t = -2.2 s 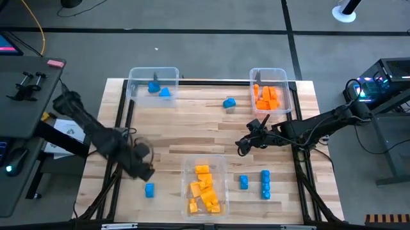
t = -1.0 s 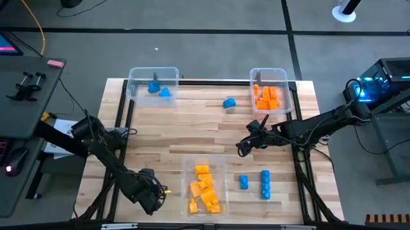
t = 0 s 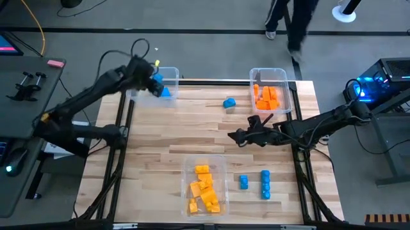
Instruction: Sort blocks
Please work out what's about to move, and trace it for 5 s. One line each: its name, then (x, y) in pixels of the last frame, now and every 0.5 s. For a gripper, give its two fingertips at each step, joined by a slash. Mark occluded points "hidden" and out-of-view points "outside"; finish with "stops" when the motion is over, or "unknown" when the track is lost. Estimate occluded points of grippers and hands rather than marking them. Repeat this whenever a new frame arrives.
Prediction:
small blue block: (157, 79) (153, 100) (146, 102) (146, 102) (146, 102) (146, 102) (146, 102) (146, 102) (146, 102) (146, 102) hidden
long blue block: (265, 185) (265, 185) (265, 185) (265, 185) (255, 169) (236, 139) (209, 98) (182, 73) (168, 88) (155, 114) (154, 121)
robot's left gripper: (154, 82)/(157, 83) (156, 76)/(164, 80) (172, 66)/(176, 70) (175, 60)/(179, 65) (175, 51)/(175, 56) (157, 28)/(153, 37) (155, 34)/(148, 44) (153, 32)/(145, 41) (155, 28)/(148, 36) (164, 46)/(154, 55) (170, 105)/(175, 110)
robot's right gripper: (228, 134)/(236, 133) (224, 135)/(231, 134) (247, 172)/(258, 167) (259, 187)/(273, 187) (255, 181)/(267, 182) (250, 165)/(255, 165) (203, 92)/(207, 91) (184, 71)/(187, 71) (160, 80)/(165, 76) (178, 62)/(185, 54) (200, 57)/(206, 45)

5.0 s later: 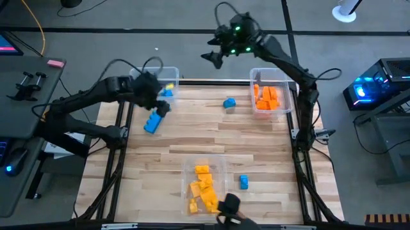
long blue block: (154, 121) (154, 121) (154, 121) (154, 120) (157, 121) (165, 125) stops
robot's left gripper: (164, 106)/(171, 110) (147, 123)/(156, 125) (147, 122)/(157, 125) (147, 124)/(156, 127) (151, 124)/(156, 126) (161, 109)/(162, 110) (156, 121)/(161, 124) (160, 126)/(164, 128) (163, 129)/(163, 129) (163, 133)/(163, 133) (168, 141)/(168, 141)
robot's right gripper: (201, 56)/(207, 44) (207, 52)/(213, 40) (208, 56)/(215, 44) (208, 56)/(215, 45) (209, 57)/(215, 45) (209, 57)/(215, 45) (209, 58)/(216, 46) stops

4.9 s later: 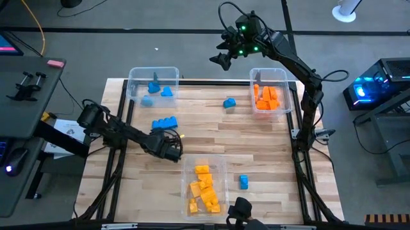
long blue block: (165, 123) (166, 125) (167, 128) (168, 130) (168, 130) (168, 130) (168, 130) (198, 126) (205, 126) stops
robot's left gripper: (166, 142)/(166, 142) (161, 125)/(161, 125) (162, 129)/(162, 129) (163, 144)/(163, 144) (159, 128)/(159, 128) (154, 138)/(154, 138) (161, 131)/(161, 131) (193, 124)/(193, 124) (191, 107)/(191, 107) (189, 106)/(189, 106) (201, 120)/(201, 120)
robot's right gripper: (210, 60)/(217, 48) (210, 59)/(216, 48) (210, 59)/(217, 48) (210, 59)/(216, 48) (206, 77)/(210, 67) (191, 114)/(193, 106) (199, 110)/(199, 110) (220, 107)/(220, 107) (216, 123)/(217, 122) (215, 132)/(223, 132) (210, 131)/(217, 131)

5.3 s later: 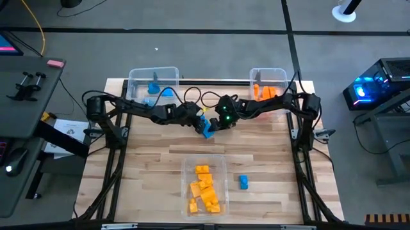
long blue block: (205, 127) (203, 128) (202, 130) (199, 131) (197, 131) (199, 130) (196, 128) (194, 126) (193, 124) (193, 127) (193, 131)
robot's left gripper: (204, 120)/(204, 120) (200, 126)/(200, 126) (199, 130)/(199, 130) (193, 130)/(193, 130) (187, 133)/(187, 133) (193, 133)/(193, 133) (197, 133)/(197, 133) (191, 134)/(191, 134) (187, 125)/(187, 125) (184, 124)/(184, 124) (182, 133)/(182, 133)
robot's right gripper: (208, 131)/(215, 130) (207, 131)/(212, 129) (205, 132)/(209, 129) (204, 129)/(209, 128) (207, 129)/(208, 128) (207, 130)/(207, 130) (207, 132)/(207, 132) (199, 126)/(199, 126) (200, 114)/(200, 114) (198, 117)/(198, 117) (202, 130)/(202, 130)

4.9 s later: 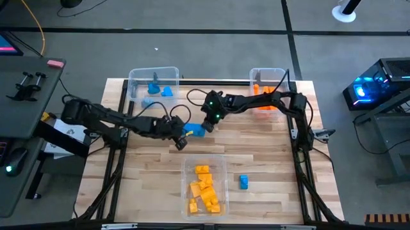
long blue block: (193, 130) (192, 137) (192, 137) (192, 137) (192, 137) (191, 136) (176, 101) (161, 81) (157, 89) (158, 95) (158, 95)
robot's left gripper: (184, 132)/(184, 132) (183, 132)/(183, 132) (188, 121)/(189, 128) (183, 126)/(184, 138) (188, 131)/(189, 142) (185, 134)/(186, 144) (187, 117)/(188, 126) (146, 79)/(154, 85) (153, 81)/(163, 86) (173, 81)/(178, 87) (172, 89)/(174, 100)
robot's right gripper: (202, 127)/(202, 127) (199, 119)/(199, 119) (205, 103)/(205, 103) (213, 107)/(214, 105) (213, 107)/(214, 105) (213, 107)/(214, 105) (213, 105)/(214, 103) (213, 99)/(214, 97) (217, 92)/(218, 89) (227, 133)/(227, 131) (243, 173)/(245, 172)

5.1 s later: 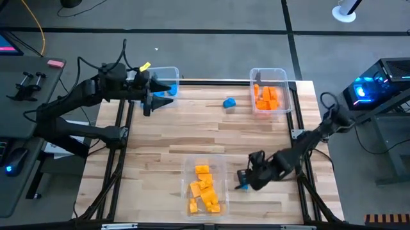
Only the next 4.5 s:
small blue block: (243, 182) hidden hidden hidden hidden hidden (191, 102) (170, 89) (167, 93) (169, 98)
robot's left gripper: (171, 89)/(173, 99) (169, 87)/(171, 98) (169, 87)/(171, 98) (169, 88)/(171, 98) (165, 75)/(165, 88) (147, 66)/(147, 82) (163, 64)/(163, 77) (172, 53)/(173, 64) (165, 51)/(165, 64) (165, 56)/(165, 68)
robot's right gripper: (245, 177)/(248, 177) (245, 181)/(250, 181) (242, 182)/(253, 181) (239, 183)/(250, 182) (242, 182)/(247, 181) (237, 139)/(242, 139) (189, 100)/(191, 99) (169, 84)/(172, 83) (163, 71)/(171, 68) (213, 90)/(219, 78)

